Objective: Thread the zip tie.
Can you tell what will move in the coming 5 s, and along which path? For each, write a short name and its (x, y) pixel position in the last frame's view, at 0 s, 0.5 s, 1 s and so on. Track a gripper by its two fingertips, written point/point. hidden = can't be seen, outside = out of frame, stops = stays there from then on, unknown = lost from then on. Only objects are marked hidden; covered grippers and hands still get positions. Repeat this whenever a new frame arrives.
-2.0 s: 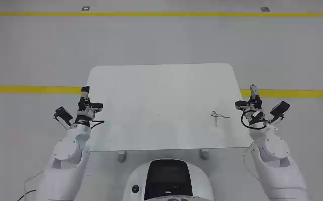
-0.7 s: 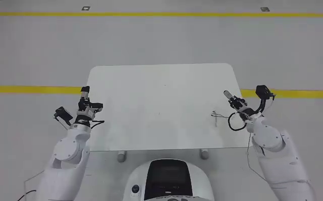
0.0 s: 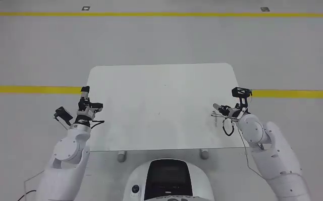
robot's right gripper: (212, 104)/(236, 108) (213, 109)/(237, 99) (212, 111)/(236, 99) (212, 111)/(233, 93) (209, 115)/(227, 95) (207, 120)/(223, 100) (207, 121)/(222, 101) (209, 126)/(222, 105) (210, 127)/(223, 106) (213, 128)/(226, 106) (214, 127)/(227, 106)

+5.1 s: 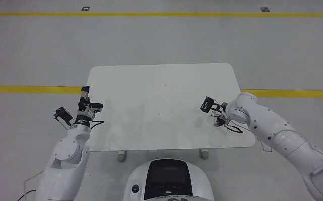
black zip tie: (220, 117) (220, 117) (220, 117) (220, 117) (220, 117) (220, 117) (220, 116) (220, 116) (220, 115) (221, 113) (220, 110)
robot's right gripper: (214, 127)/(227, 105) (215, 126)/(227, 106) (218, 120)/(222, 114) (216, 120)/(219, 114) (217, 120)/(219, 114) (217, 117)/(219, 114) (216, 119)/(219, 113) (217, 116)/(218, 116) (218, 113)/(218, 113) (219, 112)/(219, 112) (218, 109)/(218, 109)

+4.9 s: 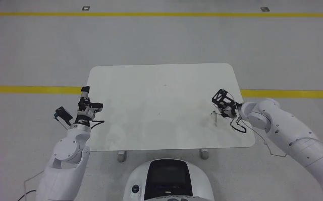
black zip tie: (221, 111) (218, 109) (210, 108) (207, 108) (210, 108) (212, 110) (210, 107) (206, 101) (207, 97) (209, 95) (211, 92)
robot's left gripper: (98, 104)/(86, 87) (98, 104)/(86, 87) (98, 104)/(86, 87) (98, 104)/(86, 87) (98, 104)/(86, 87) (98, 104)/(86, 87) (98, 104)/(86, 87) (98, 104)/(86, 87) (122, 108)/(125, 98) (135, 109)/(140, 102) (161, 113)/(174, 113)
robot's right gripper: (218, 109)/(218, 109) (214, 107)/(214, 107) (205, 106)/(205, 106) (204, 104)/(204, 104) (203, 104)/(203, 104) (211, 108)/(211, 109) (208, 101)/(208, 101) (205, 99)/(205, 99) (208, 92)/(208, 93) (210, 90)/(209, 90) (212, 88)/(212, 88)

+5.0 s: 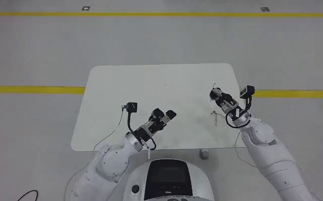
black zip tie: (211, 92) (208, 92) (207, 94) (210, 94) (213, 95) (213, 95) (209, 98) (207, 98) (207, 97) (206, 96) (201, 99)
robot's left gripper: (161, 113)/(174, 113) (172, 113)/(191, 125) (180, 116)/(203, 136) (186, 115)/(210, 136) (190, 107)/(216, 127) (184, 103)/(210, 123) (186, 104)/(210, 126) (186, 101)/(212, 123) (185, 100)/(210, 121) (184, 99)/(206, 117) (193, 104)/(203, 113)
robot's right gripper: (212, 88)/(212, 88) (208, 88)/(208, 88) (207, 90)/(207, 91) (212, 91)/(212, 91) (215, 92)/(215, 93) (213, 92)/(213, 93) (210, 94)/(210, 94) (210, 94)/(210, 94) (209, 93)/(208, 93) (207, 93)/(207, 93) (202, 95)/(202, 95)

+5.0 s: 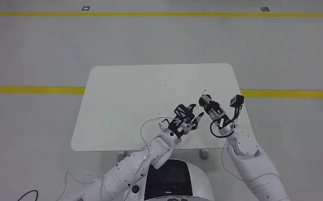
black zip tie: (201, 99) (199, 101) (197, 102) (196, 102) (197, 103) (197, 103) (194, 100) (185, 102) (182, 99) (180, 95) (175, 102)
robot's left gripper: (193, 104)/(203, 113) (193, 105)/(201, 111) (193, 106)/(198, 110) (195, 108)/(195, 108) (194, 107)/(194, 108) (194, 106)/(194, 107) (190, 103)/(190, 103) (182, 105)/(182, 105) (178, 104)/(178, 104) (176, 96)/(176, 96) (170, 103)/(170, 103)
robot's right gripper: (202, 95)/(202, 95) (199, 97)/(199, 97) (198, 98)/(198, 98) (197, 98)/(197, 98) (203, 95)/(198, 102) (216, 93)/(203, 105) (216, 93)/(203, 106) (213, 97)/(202, 114) stops

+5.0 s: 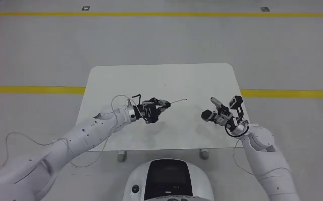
black zip tie: (175, 102) (174, 107) (166, 100) (168, 102) (171, 103) (177, 105) (182, 111) (187, 118) (188, 116) (187, 112) (187, 108)
robot's left gripper: (170, 103)/(170, 103) (168, 108)/(168, 108) (159, 101)/(159, 102) (150, 107)/(150, 107) (157, 105)/(157, 105) (170, 105)/(170, 105) (176, 112)/(176, 112) (180, 117)/(180, 117) (182, 117)/(182, 117) (182, 109)/(182, 109) (183, 110)/(183, 110)
robot's right gripper: (213, 97)/(202, 114) (213, 97)/(202, 114) (213, 97)/(202, 114) (213, 97)/(202, 114) (212, 98)/(201, 114) (214, 101)/(201, 117) (208, 103)/(199, 118) (210, 106)/(200, 122) (208, 108)/(197, 123) (213, 107)/(198, 126) (214, 106)/(198, 126)

